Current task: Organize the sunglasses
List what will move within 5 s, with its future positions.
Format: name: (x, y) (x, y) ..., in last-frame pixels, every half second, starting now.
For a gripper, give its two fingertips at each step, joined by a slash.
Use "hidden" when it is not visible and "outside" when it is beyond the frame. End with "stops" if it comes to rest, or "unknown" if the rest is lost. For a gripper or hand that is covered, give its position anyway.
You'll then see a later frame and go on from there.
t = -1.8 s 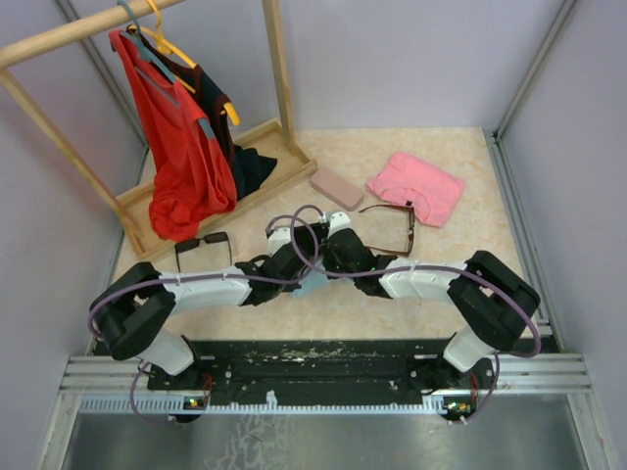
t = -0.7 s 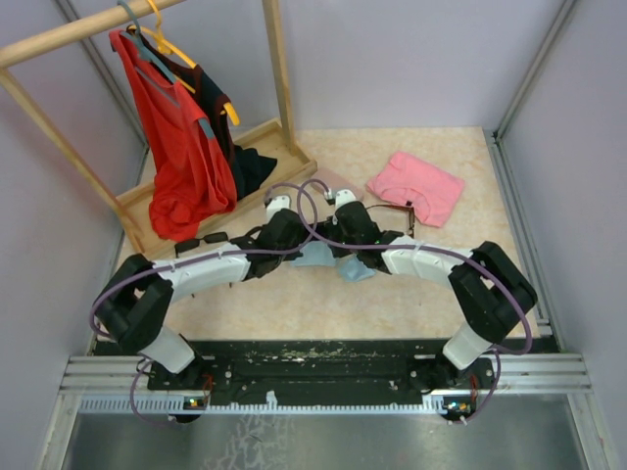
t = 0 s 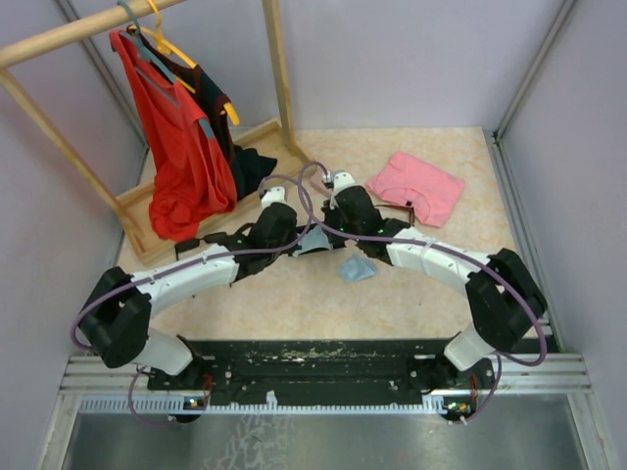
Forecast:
robot's left gripper: (295, 235)/(295, 235) (294, 236)/(294, 236) (295, 237)/(295, 237) (294, 234)/(294, 234) (293, 231)/(293, 231) (293, 230)/(293, 230) (292, 227)/(292, 227) (289, 226)/(289, 226) (289, 229)/(289, 229) stops

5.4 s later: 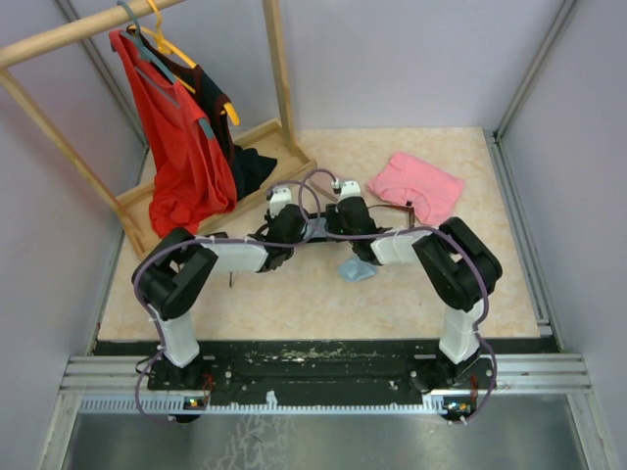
light blue cleaning cloth: (310, 228) (307, 225) (304, 225) (301, 225) (301, 225) (300, 225) (298, 227) (298, 236) (303, 253) (306, 260) (306, 260)
black glasses case: (310, 228) (307, 225) (304, 224) (302, 224) (302, 224) (301, 224) (299, 226) (299, 235) (305, 250) (308, 258) (308, 258)
robot's left gripper: (283, 226)/(291, 225) (266, 229)/(280, 227) (259, 232)/(275, 228) (252, 242)/(269, 238) (250, 241)/(267, 237) (247, 241)/(264, 237) (244, 244)/(261, 239) (242, 245)/(259, 240) (244, 249)/(261, 245) (247, 252)/(264, 249) (248, 253)/(265, 249)
robot's right gripper: (328, 226)/(337, 224) (339, 219)/(354, 217) (332, 226)/(350, 231) (319, 241)/(334, 252) (315, 238)/(327, 248) (310, 231)/(320, 242) (307, 235)/(312, 241) (315, 239)/(316, 240) (321, 252)/(322, 252) (323, 249)/(338, 249) (374, 224)/(389, 223)

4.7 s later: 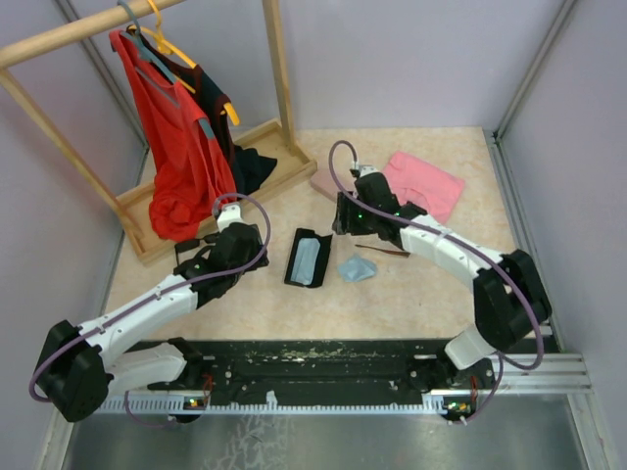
brown sunglasses: (394, 230) (394, 230) (394, 230) (394, 230) (394, 230) (394, 230) (395, 227) (398, 232) (403, 208) (401, 198) (376, 198)
robot's left gripper: (247, 253)/(264, 249) (248, 253)/(266, 249) (248, 258)/(266, 255) (248, 258)/(266, 255) (249, 259)/(267, 256) (249, 260)/(268, 258) (249, 260)/(268, 258) (249, 260)/(267, 258) (251, 247)/(270, 244) (268, 227)/(286, 226) (298, 187)/(318, 188)
robot's right gripper: (335, 226)/(351, 226) (397, 226)/(411, 227) (413, 231)/(421, 231) (407, 225)/(417, 225) (371, 243)/(385, 233) (372, 253)/(383, 243) (375, 248)/(379, 244) (375, 245)/(376, 245) (377, 212)/(377, 211) (376, 202)/(377, 202) (342, 206)/(343, 206)

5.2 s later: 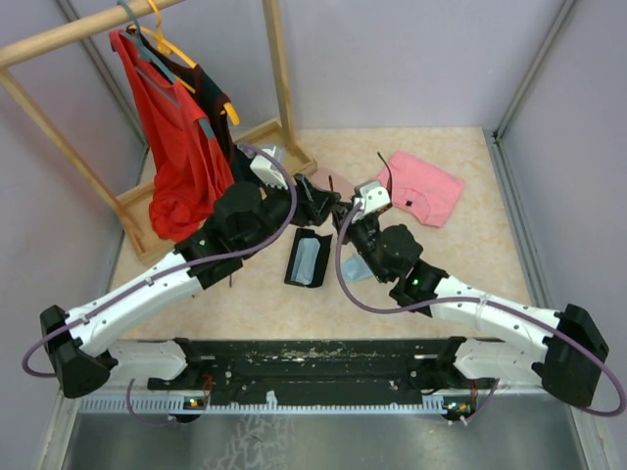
brown sunglasses: (361, 198) (360, 194) (359, 194) (357, 197) (341, 201) (329, 204) (330, 197) (329, 194) (326, 195) stops
robot's left gripper: (315, 189)/(337, 192) (314, 181)/(335, 183) (326, 180)/(332, 181) (330, 181)/(330, 181) (316, 178)/(316, 178) (299, 189)/(299, 189) (292, 177)/(292, 177) (286, 180)/(286, 180) (282, 185)/(282, 185) stops
robot's right gripper: (331, 200)/(331, 200) (329, 195)/(330, 195) (326, 195)/(326, 195) (321, 198)/(330, 193) (332, 211)/(356, 196) (369, 221)/(393, 211) (360, 227)/(375, 229) (347, 198)/(356, 203) (337, 201)/(344, 206) stops

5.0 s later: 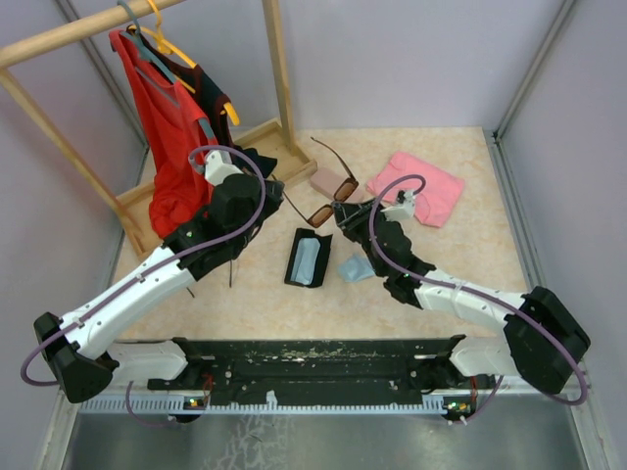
brown sunglasses: (323, 192) (324, 192) (324, 192) (332, 192) (363, 188) (365, 196) (353, 206) (351, 207) (364, 207) (346, 208) (328, 210)
robot's left gripper: (280, 184)/(280, 184) (282, 184)/(282, 184) (284, 185)/(284, 185) (278, 188)/(294, 180) (291, 204)/(291, 204) (331, 209)/(331, 209) (350, 192)/(350, 192) (351, 202)/(351, 202) (324, 220)/(324, 220) (271, 204)/(271, 204) (292, 211)/(292, 211)
robot's right gripper: (335, 202)/(339, 205) (336, 200)/(338, 203) (336, 199)/(336, 199) (342, 199)/(343, 199) (378, 197)/(379, 197) (380, 200)/(380, 200) (365, 208)/(365, 208) (358, 209)/(358, 209) (382, 208)/(382, 208) (381, 205)/(381, 205) (351, 215)/(352, 214)

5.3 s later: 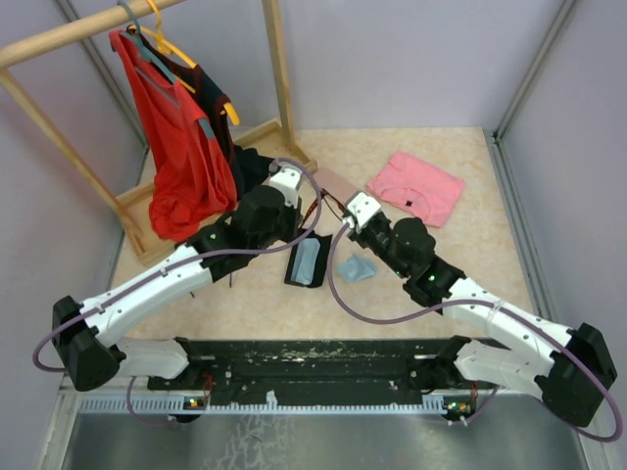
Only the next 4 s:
brown sunglasses: (316, 211) (327, 212) (348, 216) (361, 233) (367, 253) (375, 257) (371, 255) (347, 252) (325, 248)
robot's left gripper: (302, 217)/(302, 217) (320, 216)/(320, 216) (318, 212)/(318, 212) (275, 232)/(285, 233) (277, 235)/(287, 235) (281, 249)/(290, 249) (283, 265)/(295, 265) (291, 270)/(303, 268) (282, 261)/(291, 259)
robot's right gripper: (344, 208)/(344, 207) (333, 208)/(334, 207) (335, 209)/(335, 209) (370, 236)/(371, 236) (373, 247)/(374, 247) (379, 248)/(380, 248) (381, 253)/(381, 253) (351, 252)/(352, 252) (324, 245)/(325, 245)

